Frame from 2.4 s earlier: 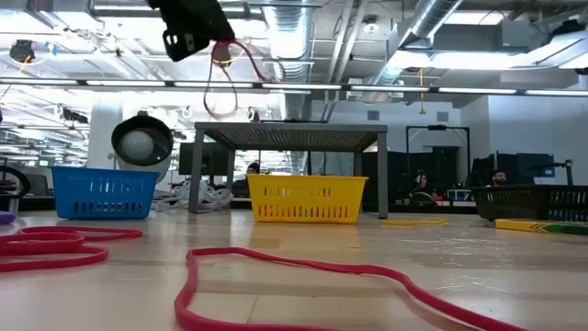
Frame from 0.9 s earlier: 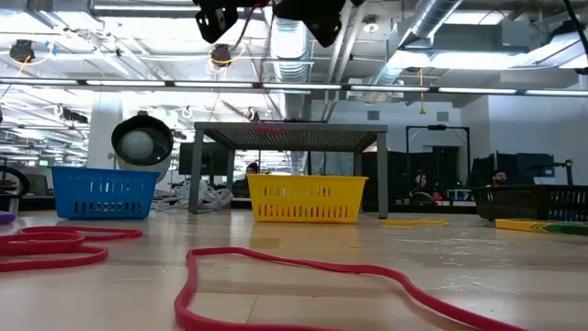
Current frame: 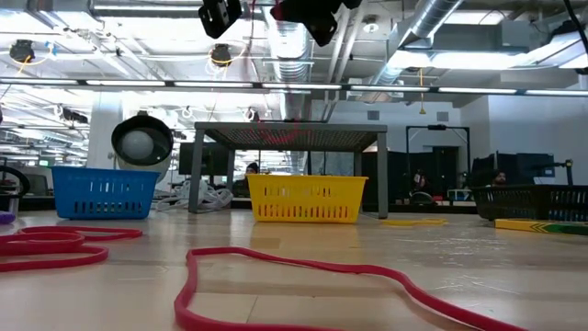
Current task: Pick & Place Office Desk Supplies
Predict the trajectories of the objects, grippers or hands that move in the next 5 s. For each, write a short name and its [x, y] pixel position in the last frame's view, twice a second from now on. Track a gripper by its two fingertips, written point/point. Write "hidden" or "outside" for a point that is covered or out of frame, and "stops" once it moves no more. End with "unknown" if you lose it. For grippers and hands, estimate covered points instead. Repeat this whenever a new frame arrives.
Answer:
thin red rubber band: [276, 81] [283, 77] [275, 75] [266, 57] [334, 65] [401, 73] [466, 93] [525, 131] [557, 158] hidden hidden
robot's left gripper: outside outside outside outside outside outside [265, 4]/outside outside outside stops
robot's right gripper: outside/[275, 11] outside/[279, 20] outside/[272, 9] [276, 7]/[276, 8] outside [364, 11]/[364, 11] [475, 53]/[475, 53] [518, 100]/[518, 100] [555, 132]/[555, 132] [538, 151]/[540, 152] [520, 161]/[531, 163]

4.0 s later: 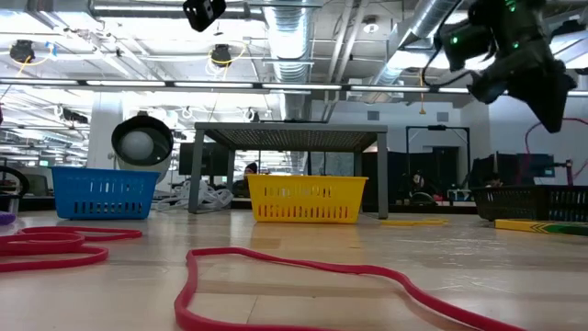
yellow rubber band: [414, 222] [414, 222] [414, 222] [414, 222] [414, 222] [414, 222] [414, 222] [411, 216] [440, 197] [458, 171] [496, 157]
robot's right gripper: [555, 132]/[555, 132] [538, 151]/[540, 152] [520, 161]/[531, 163] [485, 156]/[493, 162] [441, 155]/[438, 159] [433, 209]/[427, 210] [434, 231]/[428, 231] [430, 231]/[430, 231] [439, 188]/[439, 188] [456, 150]/[456, 150] [486, 134]/[486, 134]

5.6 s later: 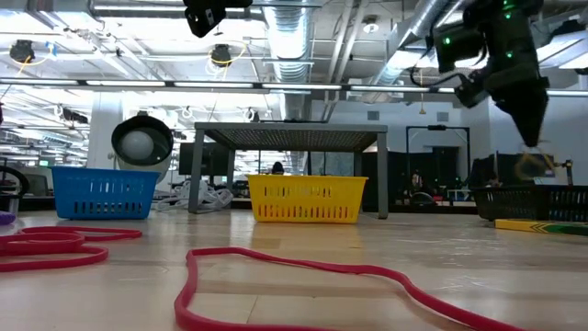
yellow and green crayon box: [554, 226] [554, 226] [554, 226] [553, 227] [549, 229] [546, 231] [546, 235] [533, 243] [495, 247] [465, 244] [435, 242]
robot's left gripper: [249, 1]/outside [249, 1]/outside [274, 12]/outside [327, 14]/outside [338, 18]/[338, 1] [330, 17]/outside [320, 36]/[320, 19] [341, 81]/[342, 64] [329, 127]/[330, 110] [328, 150]/[330, 132] [325, 163]/[326, 145]
robot's right gripper: [529, 146]/[529, 146] [543, 168]/[547, 171] [510, 141]/[513, 144] [538, 114]/[538, 114] [583, 203]/[583, 203] outside outside outside [499, 263]/[499, 263] [444, 230]/[444, 230] [453, 143]/[451, 144]

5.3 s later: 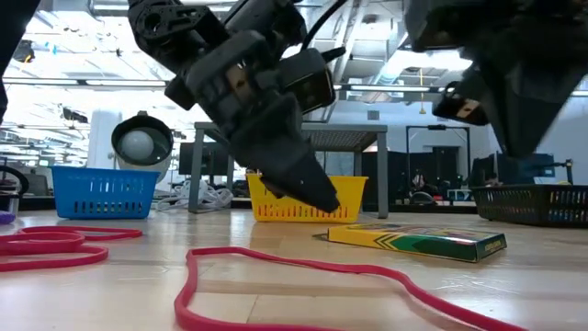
yellow and green crayon box: [417, 240] [417, 240] [414, 240] [398, 239] [377, 236] [353, 232] [330, 227] [328, 225] [318, 166] [280, 95] [212, 62]
robot's left gripper: [335, 204]/[331, 194] [330, 217]/[324, 215] [329, 217]/[321, 217] [329, 220]/[319, 219] [323, 223]/[313, 222] [320, 223]/[310, 221] [318, 216]/[313, 215] [306, 155]/[301, 147] [284, 110]/[278, 98] [251, 4]/outside outside
robot's right gripper: [514, 158]/[508, 160] [541, 210]/[524, 212] [540, 265]/[513, 259] [470, 247]/[451, 244] [438, 235]/[423, 233] [407, 219]/[396, 216] [390, 210]/[390, 210] [403, 213]/[403, 213] [402, 167]/[402, 167] [326, 93]/[326, 93] [267, 50]/[267, 50]

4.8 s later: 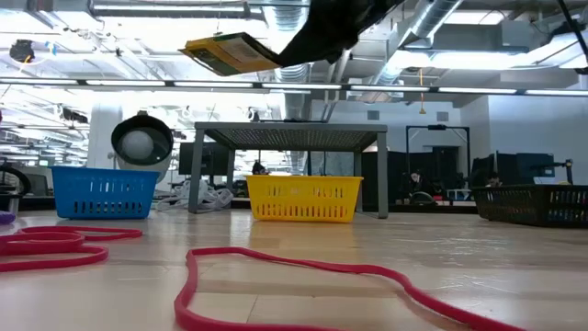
yellow and green crayon box: [233, 54] [180, 74] [115, 111] [120, 149] hidden hidden hidden hidden hidden hidden hidden
robot's left gripper: outside outside outside outside outside outside outside outside outside [59, 27]/[44, 7] outside
robot's right gripper: [279, 60]/[279, 60] [225, 78]/[225, 78] [161, 108]/[161, 108] [165, 141]/[165, 141] [164, 140]/[164, 140] [157, 136]/[161, 138] [168, 83]/[173, 89] [271, 24]/[270, 32] outside outside outside

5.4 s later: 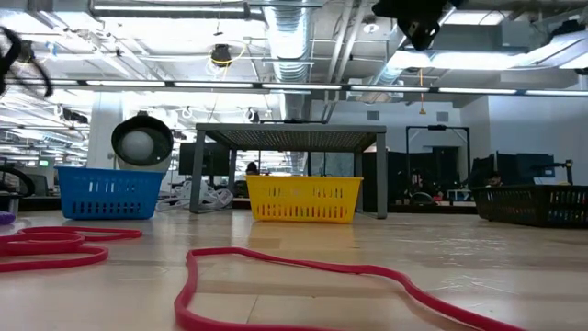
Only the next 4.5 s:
yellow box with hang tab: hidden hidden hidden hidden [38, 233] [57, 228] stops
large looped red rubber band: [61, 246] [61, 246] [61, 246] [95, 245] [131, 242] [145, 239] stops
robot's left gripper: outside outside outside outside [82, 176]/[82, 176] [49, 150]/[49, 148] [53, 171]/[54, 163] [183, 47]/[180, 35] [187, 23]/[182, 12] [188, 19]/[183, 8]
robot's right gripper: outside/[377, 9] [371, 6]/[367, 17] outside/[366, 5] [338, 52]/[330, 64] [328, 25]/[316, 35] [276, 107]/[268, 106] [240, 107]/[232, 108] [348, 214]/[335, 218] [320, 163]/[309, 173] [264, 180]/[254, 198]

